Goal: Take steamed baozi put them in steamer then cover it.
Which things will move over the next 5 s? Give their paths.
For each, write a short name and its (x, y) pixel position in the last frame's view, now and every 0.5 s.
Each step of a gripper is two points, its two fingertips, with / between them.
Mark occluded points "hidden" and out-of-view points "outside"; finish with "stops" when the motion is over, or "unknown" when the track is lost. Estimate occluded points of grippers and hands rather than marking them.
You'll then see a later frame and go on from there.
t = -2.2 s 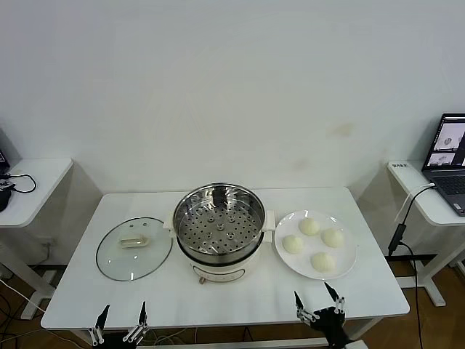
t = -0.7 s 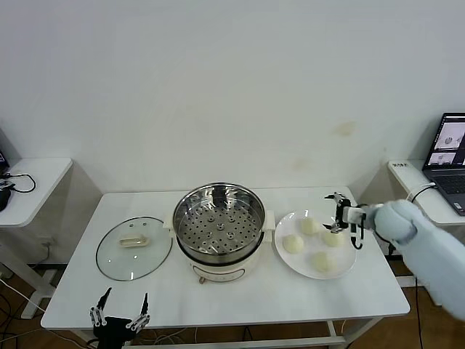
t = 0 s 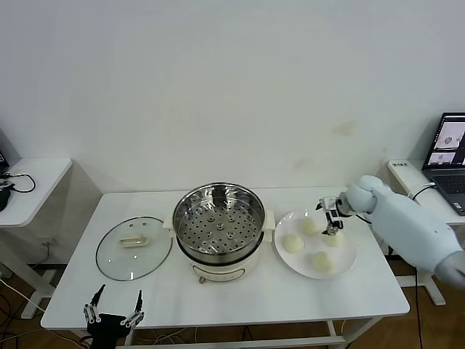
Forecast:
white steamed bun: (310, 226) (310, 226) (309, 226) (312, 223) (312, 206) (274, 197) (236, 189) (225, 193) (220, 200) (217, 206) (217, 206)
robot's left gripper: (104, 286)/(140, 292) (104, 286)/(140, 291) (105, 286)/(141, 291) (106, 285)/(142, 291) (110, 282)/(145, 289) (105, 280)/(141, 286) (97, 277)/(134, 283) (95, 274)/(131, 280) (95, 274)/(132, 280) (95, 274)/(132, 280) (92, 270)/(129, 277)
robot's right gripper: (313, 212)/(318, 235) (310, 216)/(314, 236) (310, 220)/(313, 233) (314, 216)/(316, 228) (304, 188)/(307, 201) (261, 163)/(265, 178) (223, 184)/(232, 196) (215, 200)/(226, 209) (210, 202)/(224, 210) (209, 193)/(231, 207) (236, 174)/(252, 196)

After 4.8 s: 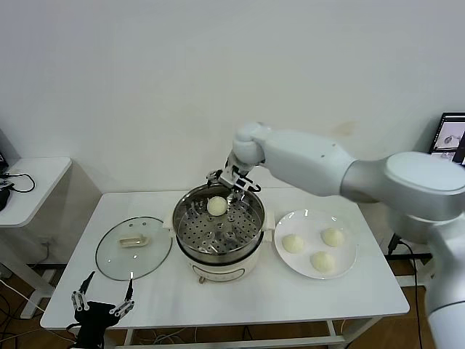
white steamed bun: (293, 244) (293, 244) (293, 244) (293, 244) (293, 244) (291, 243) (294, 235) (292, 213) (268, 189) (221, 201) (203, 218)
robot's left gripper: (93, 272)/(130, 279) (93, 267)/(130, 275) (91, 267)/(127, 274) (87, 269)/(123, 277) (84, 270)/(121, 277) (84, 269)/(120, 276) (85, 268)/(121, 275) (87, 263)/(124, 271) (85, 263)/(122, 272) (81, 260)/(119, 268) (82, 258)/(119, 266)
robot's right gripper: (218, 178)/(237, 197) (274, 180)/(286, 205) (307, 211)/(316, 236) (299, 228)/(308, 252) (292, 231)/(298, 254) (290, 235)/(295, 252) (296, 225)/(300, 242) (293, 193)/(297, 211) (253, 178)/(258, 197) (217, 200)/(219, 219) (200, 214)/(201, 232)

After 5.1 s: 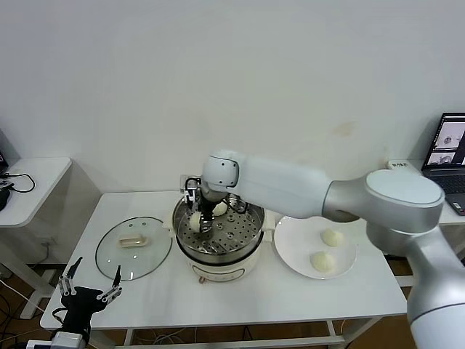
white steamed bun: (323, 262) (323, 262) (323, 262) (323, 262) (323, 262) (323, 262) (323, 262) (323, 261) (322, 250) (309, 210) (275, 183)
robot's right gripper: (199, 214)/(199, 233) (198, 210)/(197, 233) (216, 192)/(220, 217) (278, 189)/(286, 214) (325, 217)/(336, 243) (329, 242)/(338, 267) (321, 249)/(330, 274) (322, 253)/(328, 271) (324, 243)/(329, 259) (309, 194)/(313, 211) (261, 177)/(268, 194)

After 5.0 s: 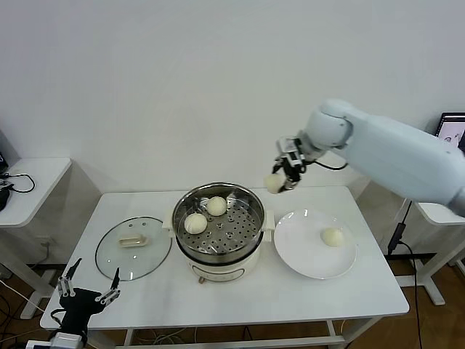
white steamed bun: (275, 183) (228, 206) (217, 229) (217, 239) stops
robot's left gripper: (80, 260)/(117, 269) (72, 260)/(110, 268) (69, 261)/(108, 268) (70, 260)/(108, 268) (70, 259)/(108, 266) (75, 254)/(113, 263) (82, 254)/(119, 263) (80, 258)/(118, 267) stops
robot's right gripper: (261, 177)/(268, 194) (220, 205)/(231, 221) (210, 227)/(226, 239) (209, 237)/(227, 247) (212, 220)/(236, 236) (260, 188)/(276, 211) (320, 198)/(328, 223) (335, 217)/(341, 240) (335, 227)/(341, 249) (335, 228)/(340, 249) (335, 230)/(338, 245)

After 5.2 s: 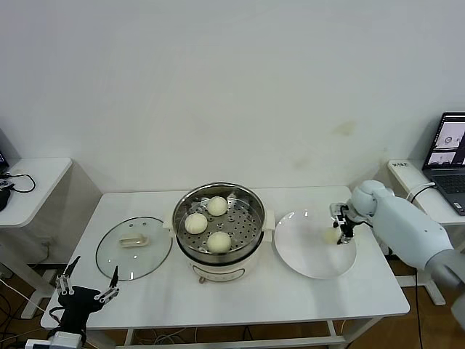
white steamed bun: (333, 235) (316, 208) (294, 187) (255, 193) (250, 204) (244, 214) (240, 220) stops
robot's left gripper: (79, 257)/(117, 266) (81, 255)/(118, 264) (84, 255)/(121, 264) (81, 254)/(119, 263) (79, 252)/(117, 261) (81, 252)/(119, 260) (81, 252)/(119, 260) (82, 250)/(120, 259) (81, 252)/(118, 259) (83, 249)/(115, 261) (102, 246)/(116, 264)
robot's right gripper: (336, 229)/(339, 244) (330, 206)/(333, 222) (292, 176)/(295, 193) (252, 190)/(253, 208) (242, 208)/(242, 226) (244, 212)/(244, 229) (247, 199)/(248, 225) (247, 185)/(244, 212) (249, 165)/(232, 189) (316, 180)/(287, 192) (374, 231)/(342, 235)

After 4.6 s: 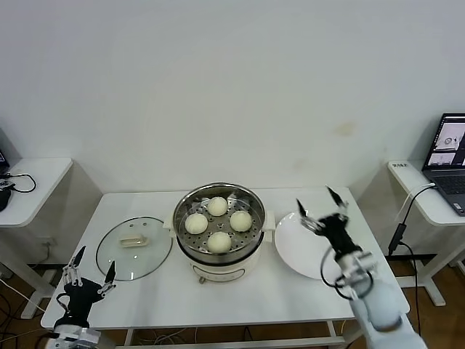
glass lid with cream handle: (134, 249) (134, 249) (134, 249) (134, 249) (134, 249) (134, 249) (130, 248) (116, 244) (96, 234) (114, 220) (170, 216)
robot's left gripper: (84, 247)/(114, 262) (107, 244)/(118, 262) (120, 230)/(124, 248) (123, 222)/(126, 240) (127, 217)/(129, 234) (128, 215)/(130, 231) (128, 221)/(129, 227) (117, 220)/(117, 222) (85, 208)/(85, 210) (105, 189)/(106, 191) (163, 182)/(164, 184)
robot's right gripper: (331, 192)/(301, 201) (380, 237)/(347, 240) (397, 253)/(362, 253) (397, 261)/(363, 260) (399, 266)/(365, 266) (396, 269)/(363, 269) (394, 268)/(360, 268) (386, 265)/(353, 266) (376, 262)/(344, 265) (374, 264)/(342, 268) (365, 267)/(334, 273)

